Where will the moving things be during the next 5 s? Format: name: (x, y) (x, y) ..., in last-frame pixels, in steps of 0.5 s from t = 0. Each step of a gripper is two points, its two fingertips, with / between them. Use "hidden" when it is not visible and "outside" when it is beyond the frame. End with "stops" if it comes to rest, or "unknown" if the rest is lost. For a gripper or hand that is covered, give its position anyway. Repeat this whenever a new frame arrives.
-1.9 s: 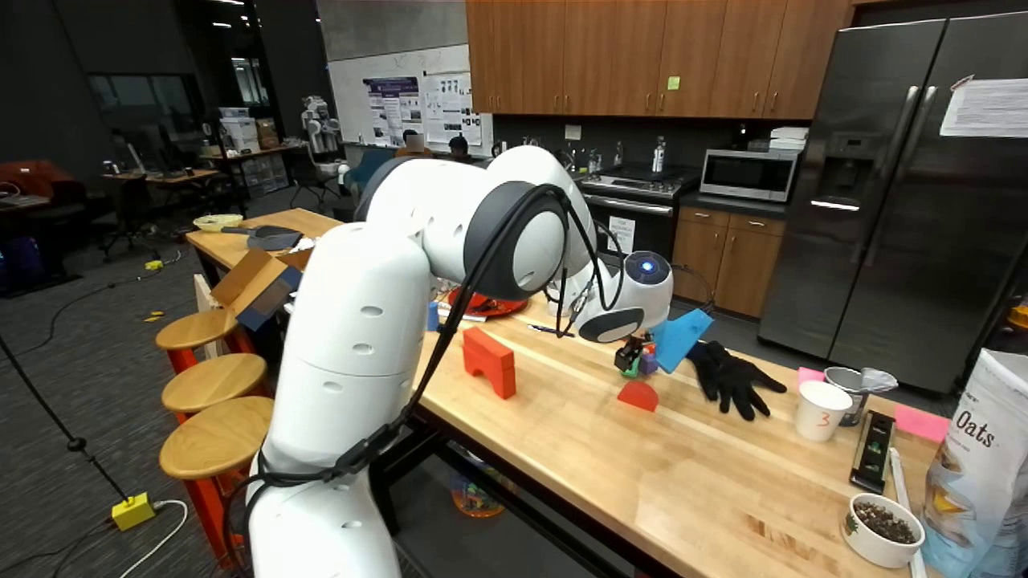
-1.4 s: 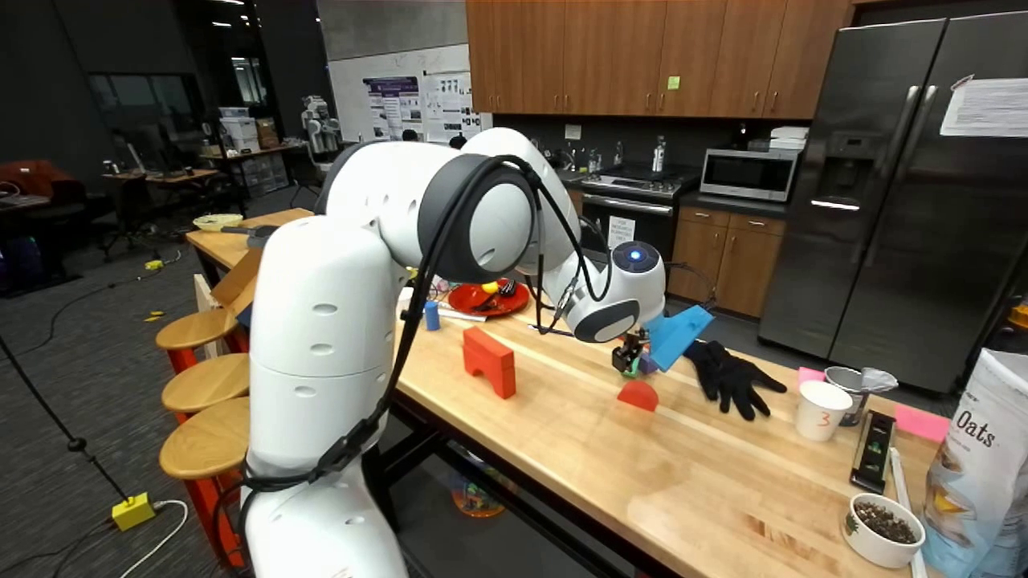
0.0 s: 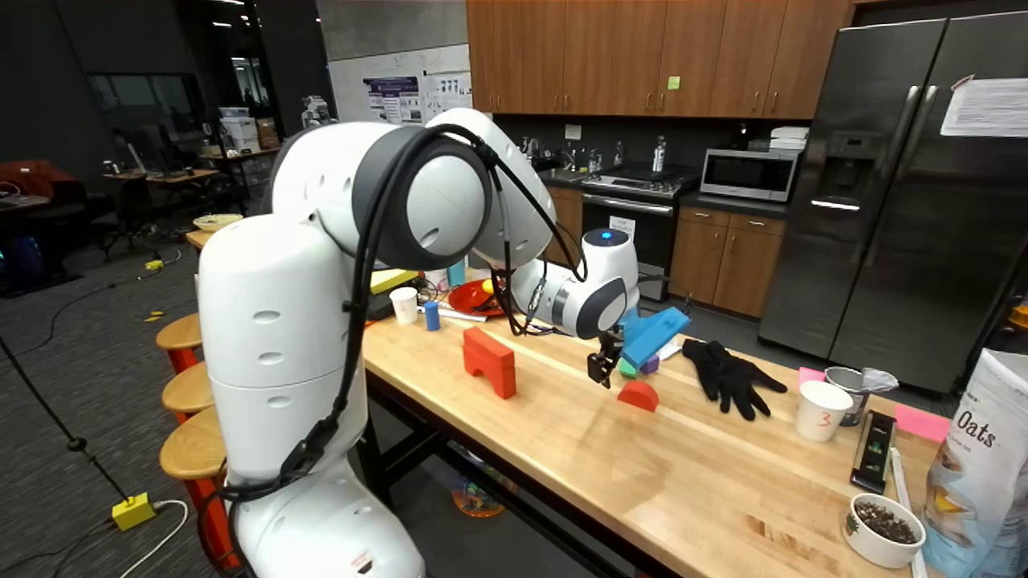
gripper: (636, 361)/(608, 386) (628, 353)/(602, 379) (630, 351)/(606, 378) (635, 336)/(614, 365) (630, 348)/(609, 375) (624, 358)/(603, 384) (618, 368)/(597, 390) (625, 359)/(606, 383) (646, 327)/(632, 354) (631, 363)/(613, 383) (642, 371)/(621, 391)

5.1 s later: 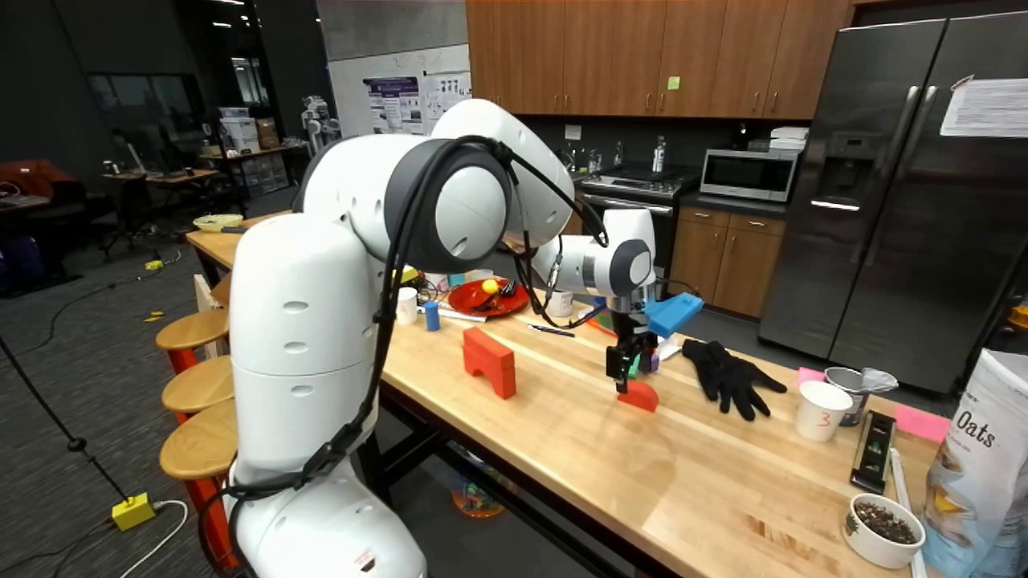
red semicircular block: (638, 395) (638, 395) (638, 395) (638, 395) (639, 396) (639, 395) (643, 378) (653, 342) (624, 335) (594, 331) (564, 335)
gripper: (645, 372)/(624, 392) (650, 373)/(629, 395) (648, 376)/(628, 400) (640, 376)/(620, 399) (634, 384)/(623, 397) (632, 385)/(623, 395) (636, 367)/(628, 378) (646, 329)/(639, 341) (624, 306)/(618, 320) (585, 321)/(575, 334) (557, 323)/(545, 336)

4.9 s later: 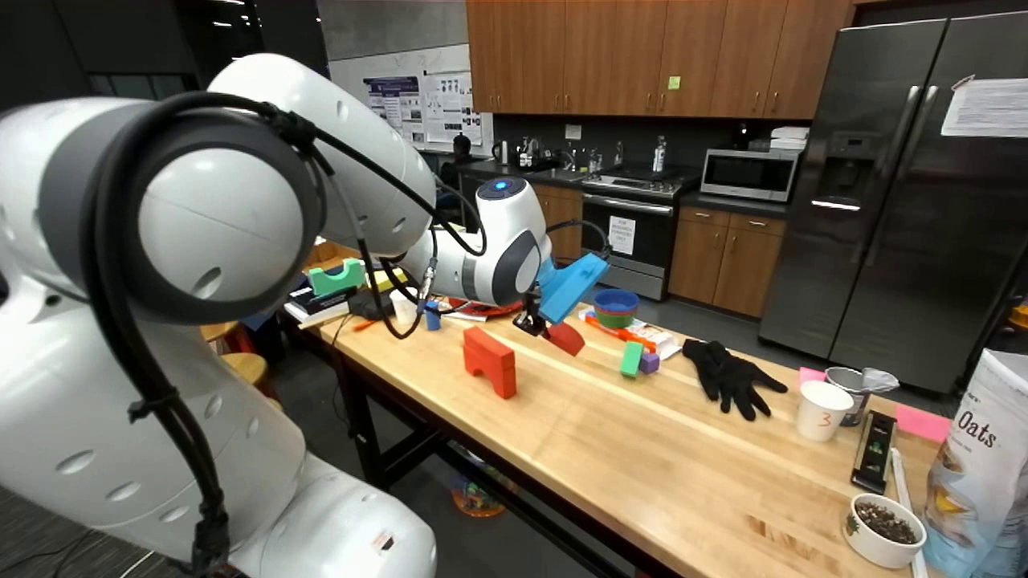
red semicircular block: (564, 337) (565, 322) (565, 320) (565, 320) (560, 309) (551, 294) (542, 279) (521, 276) (497, 277) (498, 276) (509, 273)
gripper: (559, 324)/(547, 337) (558, 308)/(548, 322) (559, 306)/(548, 320) (559, 306)/(548, 320) (559, 306)/(548, 320) (558, 305)/(547, 318) (545, 269)/(535, 283) (503, 265)/(494, 278) (483, 269)/(473, 280) (491, 263)/(482, 273) (505, 265)/(498, 274)

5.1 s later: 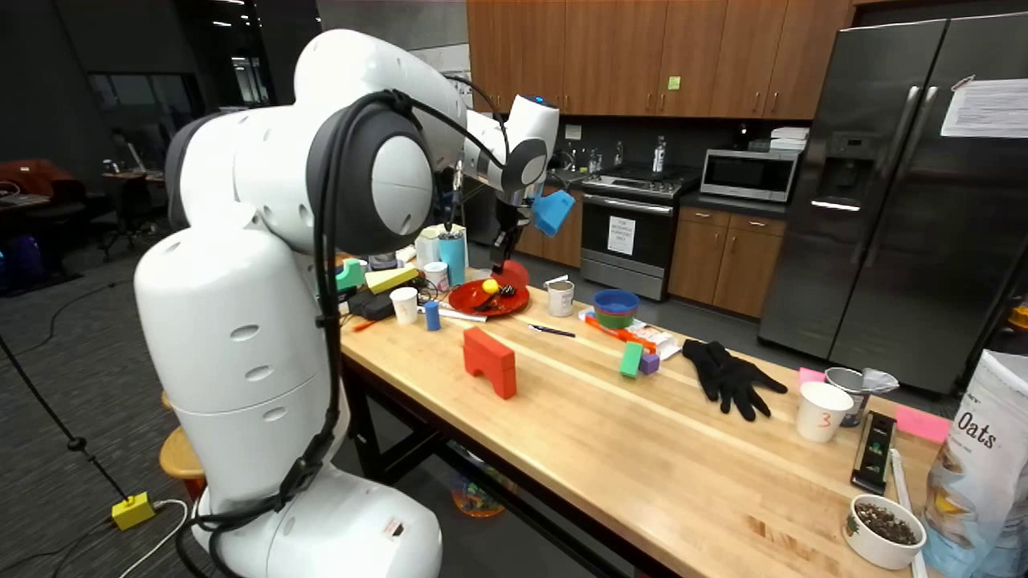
red semicircular block: (511, 273) (504, 268) (498, 273) (491, 286) (483, 299) (479, 313) (477, 320) (481, 325) stops
gripper: (504, 265)/(498, 273) (495, 258)/(489, 266) (491, 262)/(483, 269) (484, 274)/(475, 278) (480, 288)/(470, 291) (479, 304)/(467, 305) (479, 312)/(466, 311) (482, 316)/(469, 315) stops

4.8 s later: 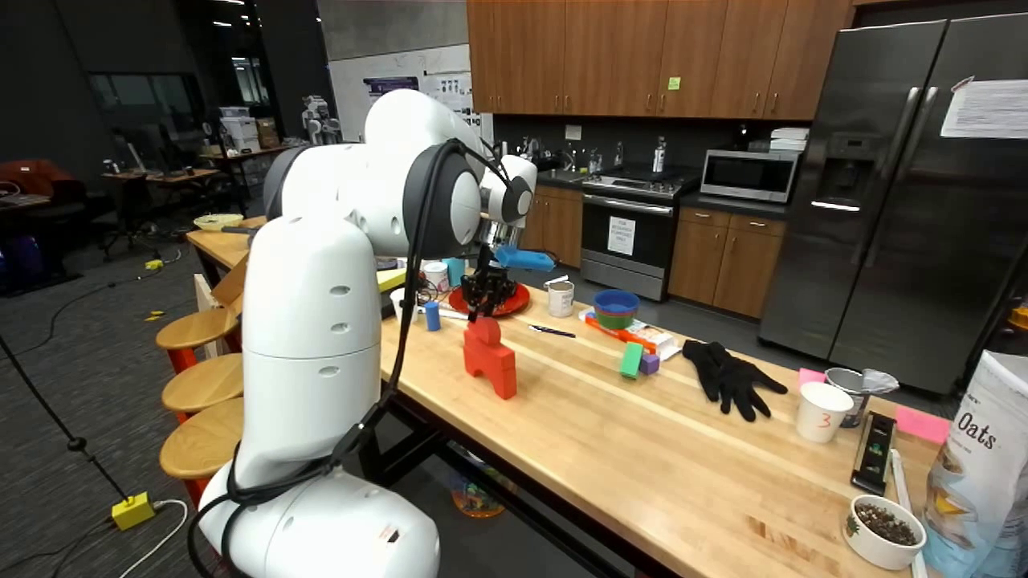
red semicircular block: (485, 331) (484, 334) (464, 384) hidden hidden hidden hidden hidden hidden hidden hidden
gripper: (486, 322)/(473, 322) (485, 322)/(472, 322) (490, 321)/(468, 321) (494, 318)/(464, 318) (494, 318)/(465, 318) (493, 305)/(463, 307) (481, 296)/(449, 302) (447, 298)/(415, 311) (410, 309)/(380, 330) (385, 321)/(353, 345) (368, 327)/(338, 353)

